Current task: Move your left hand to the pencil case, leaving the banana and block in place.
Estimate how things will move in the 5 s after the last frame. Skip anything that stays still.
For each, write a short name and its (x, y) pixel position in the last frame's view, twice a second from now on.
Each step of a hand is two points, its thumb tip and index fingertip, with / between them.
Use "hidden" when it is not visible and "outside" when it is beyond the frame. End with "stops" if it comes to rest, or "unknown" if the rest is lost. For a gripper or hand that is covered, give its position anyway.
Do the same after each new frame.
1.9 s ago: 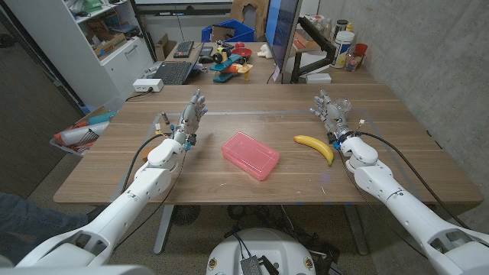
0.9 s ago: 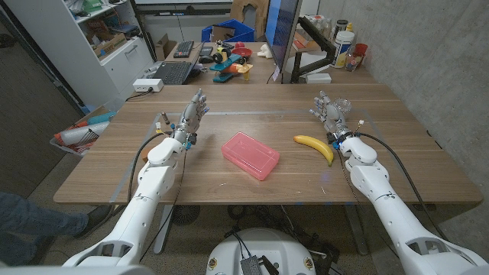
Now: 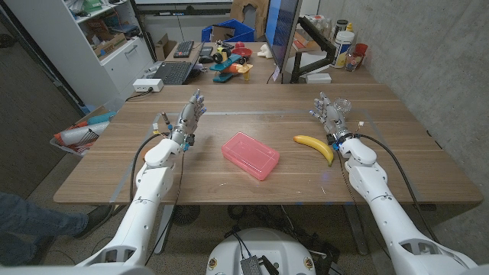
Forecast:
left robot hand: (193, 96)/(199, 90) (193, 96)/(198, 89) (194, 94)/(198, 88) (195, 93)/(197, 87) (198, 91)/(198, 86) (200, 90)/(199, 85) (201, 89)/(201, 85) (203, 89)/(203, 85) (205, 89)/(205, 85) (209, 90)/(207, 87) (212, 91)/(210, 88)

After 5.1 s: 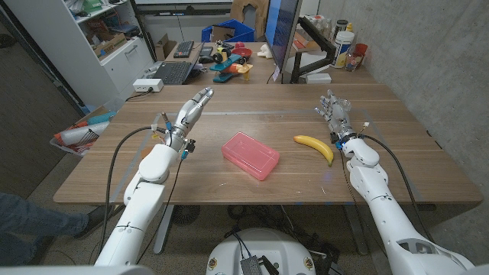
left robot hand: (212, 92)/(210, 88) (218, 92)/(215, 88) (222, 93)/(219, 89) (226, 95)/(223, 90) (230, 99)/(226, 92) (234, 103)/(229, 96) (238, 107)/(233, 99) (241, 111)/(235, 102) (243, 115)/(237, 105) (246, 118)/(239, 107) (249, 122)/(242, 110)

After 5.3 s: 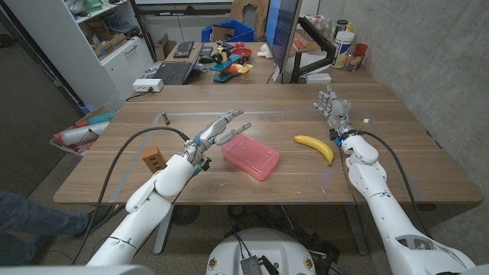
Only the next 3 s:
left robot hand: (251, 125)/(243, 112) (253, 128)/(245, 114) (256, 132)/(247, 116) (258, 136)/(249, 119) (260, 140)/(252, 122) (262, 144)/(254, 126) (263, 147)/(256, 131)

